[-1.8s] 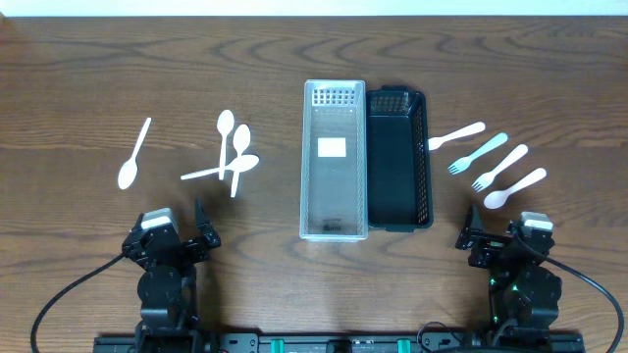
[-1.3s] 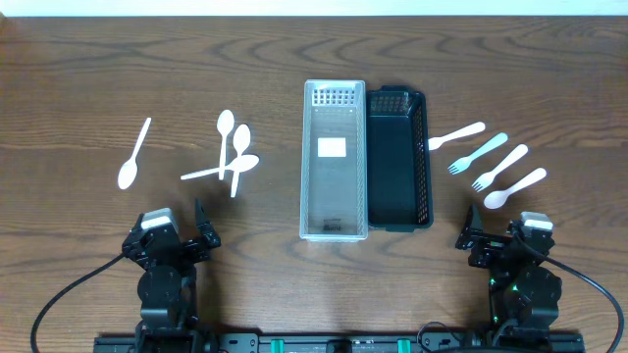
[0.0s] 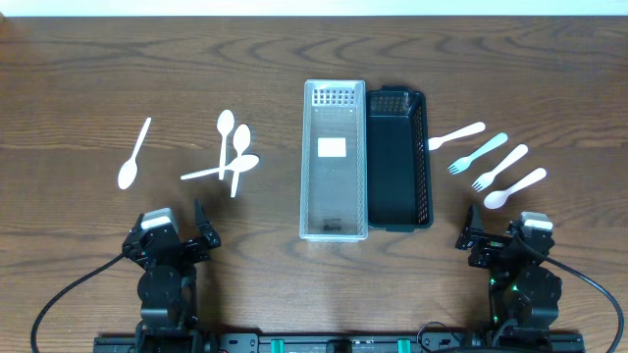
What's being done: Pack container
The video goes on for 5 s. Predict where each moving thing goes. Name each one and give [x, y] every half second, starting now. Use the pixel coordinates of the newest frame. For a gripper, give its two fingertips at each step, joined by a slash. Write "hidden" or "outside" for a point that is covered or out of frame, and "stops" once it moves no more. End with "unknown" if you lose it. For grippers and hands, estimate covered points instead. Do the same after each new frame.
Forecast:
robot's left gripper: [145, 214]/[196, 201] [145, 214]/[196, 201] [145, 214]/[196, 201] [145, 213]/[196, 201] [138, 186]/[191, 171] [164, 125]/[215, 117] [107, 160]/[155, 141] [101, 171]/[141, 162] [101, 154]/[140, 154] [114, 151]/[144, 156] [133, 155]/[134, 155]

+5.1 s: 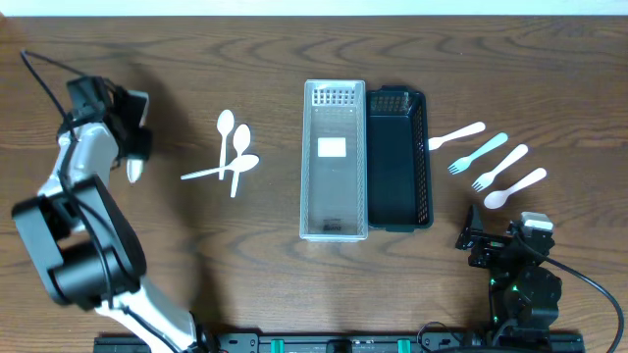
white plastic spoon: [137, 146] hidden hidden [150, 142] [151, 143] [153, 143] [157, 147] [165, 146] [218, 117] [281, 121] [327, 157]
robot's left gripper: [135, 146]/[135, 146] [171, 103]/[172, 103] [108, 137]/[137, 144] [128, 153]/[153, 161] [139, 142]/[160, 149] [148, 141]/[167, 145] [157, 147]/[170, 149] [164, 153]/[165, 153] [201, 95]/[202, 95] [304, 115]/[305, 115] [312, 132]/[319, 133]

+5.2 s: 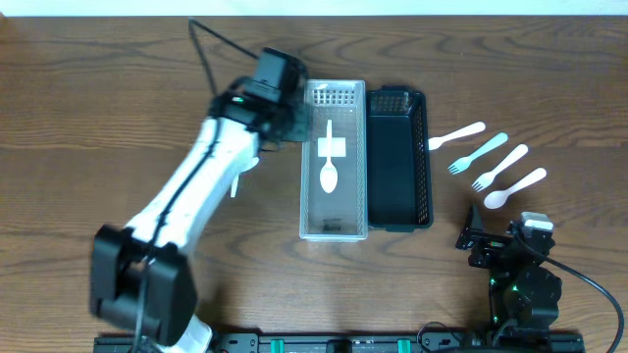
white plastic spoon: [221, 168] [221, 168] [220, 168] [218, 168] [219, 157] [239, 134] [315, 131] [340, 168] [339, 176] stops
white plastic spoon: [239, 160] [239, 160] [239, 160] [226, 157] [204, 153] stops
white plastic spoon: hidden [225, 143] [225, 143] [225, 143] hidden hidden [208, 113] stops
robot's left gripper: [288, 122]/[304, 123] [191, 144]/[212, 145] [195, 162]/[211, 172] [203, 173]/[212, 181] [206, 183]/[206, 183] [231, 127]/[232, 127] [322, 141]/[323, 142] [314, 139]/[328, 143] [179, 94]/[194, 89] [172, 134]/[182, 123] [187, 153]/[198, 138]

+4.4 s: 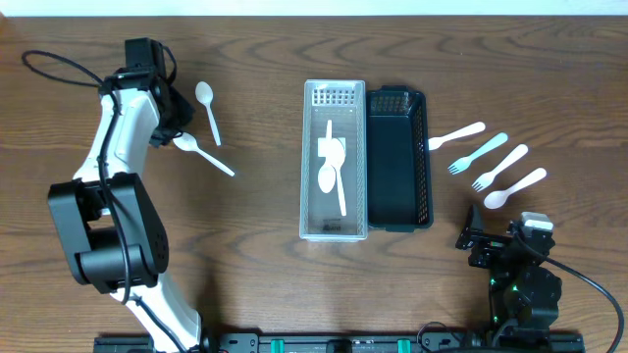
white plastic spoon: [203, 154] [203, 154] [203, 154] [208, 140] [215, 122] [246, 126] [293, 144] [339, 162] stops
robot's left gripper: [168, 131]/[179, 122] [186, 153]/[197, 139] [190, 162]/[200, 148] [194, 159]/[196, 156] [205, 144]/[206, 143] [297, 110]/[298, 110] [316, 135]/[334, 142] [190, 82]/[215, 78] [182, 100]/[203, 95] [193, 113]/[212, 109] [208, 113]/[214, 112]

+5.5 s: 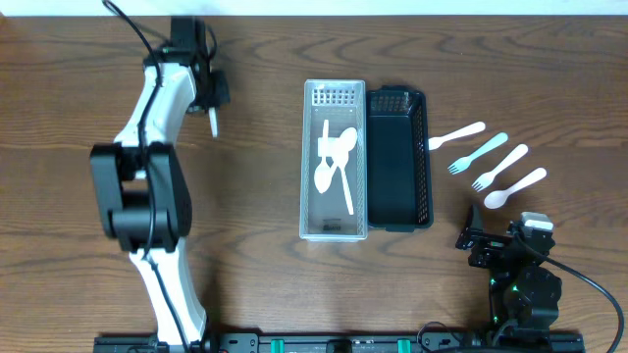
white plastic spoon: [211, 103] [286, 99] hidden [317, 154] stops
robot's left gripper: [210, 100]/[211, 100] [285, 83]/[287, 83] [331, 133]/[332, 133] [253, 97]/[290, 90] [75, 104]/[113, 71] [50, 119]/[86, 83] stops
robot's right gripper: [474, 205]/[525, 214] [474, 205]/[525, 214] [474, 205]/[525, 214] [474, 205]/[525, 214] [474, 205]/[525, 214] [476, 200]/[527, 209] [473, 186]/[518, 196] [489, 128]/[540, 144] [500, 135]/[551, 152] [541, 184]/[572, 216] [528, 190]/[548, 218]

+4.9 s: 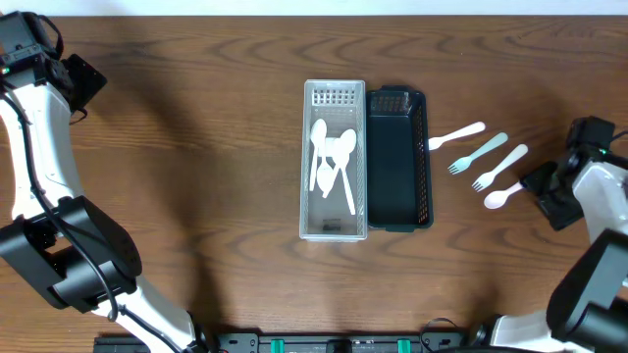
white spoon with wide handle: [515, 188] [512, 186] [512, 186] [512, 186] [518, 183] [525, 179] [483, 102] [402, 111] [384, 160] stops
robot's right gripper: [534, 190]/[555, 218] [519, 188]/[536, 216] [515, 173]/[533, 200] [515, 180]/[528, 204] [520, 192]/[525, 203] [524, 196]/[526, 199] [477, 100]/[480, 101] [399, 110]/[402, 110] [400, 123]/[428, 125] [521, 140]/[538, 153] [505, 163]/[521, 176]

